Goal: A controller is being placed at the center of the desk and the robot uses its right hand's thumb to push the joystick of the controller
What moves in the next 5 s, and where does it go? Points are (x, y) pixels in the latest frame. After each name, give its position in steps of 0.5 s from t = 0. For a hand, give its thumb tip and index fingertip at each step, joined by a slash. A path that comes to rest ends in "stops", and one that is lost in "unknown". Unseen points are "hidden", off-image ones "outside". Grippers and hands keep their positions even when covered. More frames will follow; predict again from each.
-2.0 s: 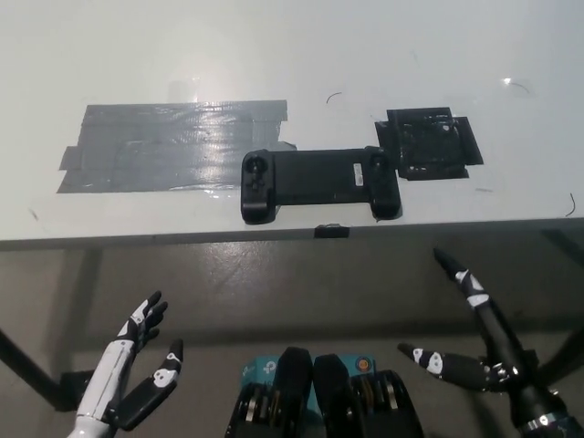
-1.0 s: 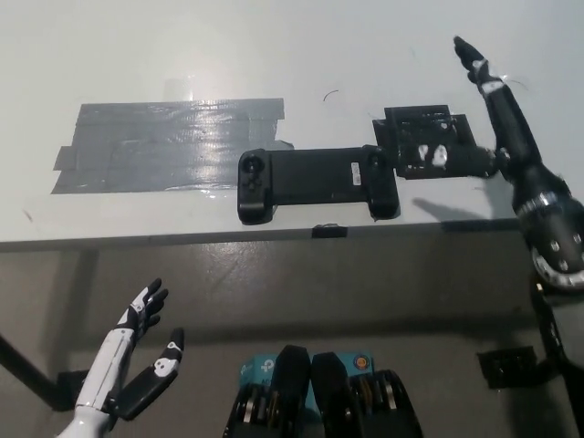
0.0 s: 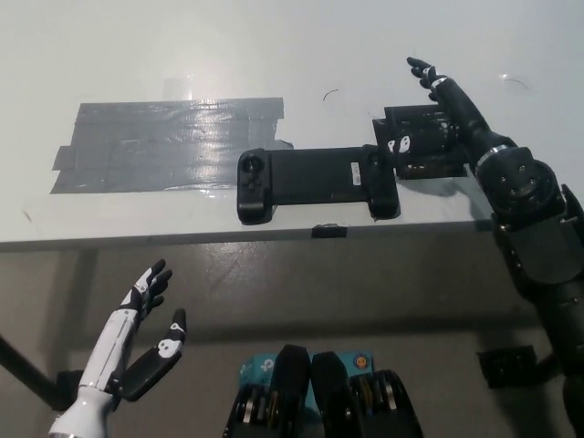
left robot hand: (181, 310)/(162, 261) (182, 308)/(164, 258) (182, 297)/(165, 248) (182, 294)/(164, 245) (182, 288)/(164, 239) (182, 283)/(164, 232) (182, 277)/(164, 227) (182, 275)/(163, 225) (180, 273)/(162, 222) stops
right robot hand: (374, 150)/(409, 59) (369, 154)/(401, 66) (370, 160)/(402, 75) (371, 161)/(404, 80) (369, 154)/(402, 70) (373, 148)/(408, 73) (373, 134)/(410, 62) (361, 82)/(402, 5) (352, 88)/(392, 14) (356, 132)/(392, 51) (362, 154)/(397, 80)

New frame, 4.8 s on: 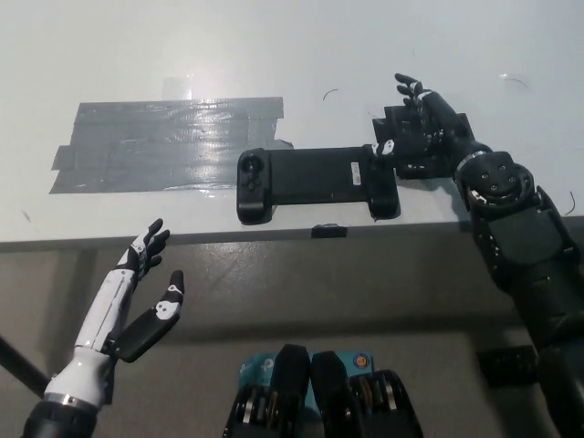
left robot hand: (178, 272)/(161, 221) (176, 272)/(161, 221) (175, 272)/(161, 221) (174, 272)/(160, 220) (173, 270)/(160, 219) (172, 269)/(161, 218) (171, 268)/(161, 216) (172, 266)/(162, 215) (175, 272)/(164, 222) (171, 313)/(164, 264) (169, 330)/(164, 281)
right robot hand: (362, 151)/(396, 76) (362, 159)/(398, 88) (365, 159)/(404, 90) (369, 157)/(411, 90) (374, 149)/(420, 87) (378, 140)/(429, 85) (395, 100)/(450, 50) (425, 51)/(488, 0) (447, 161)/(515, 79) (414, 314)/(466, 212) (400, 356)/(441, 255)

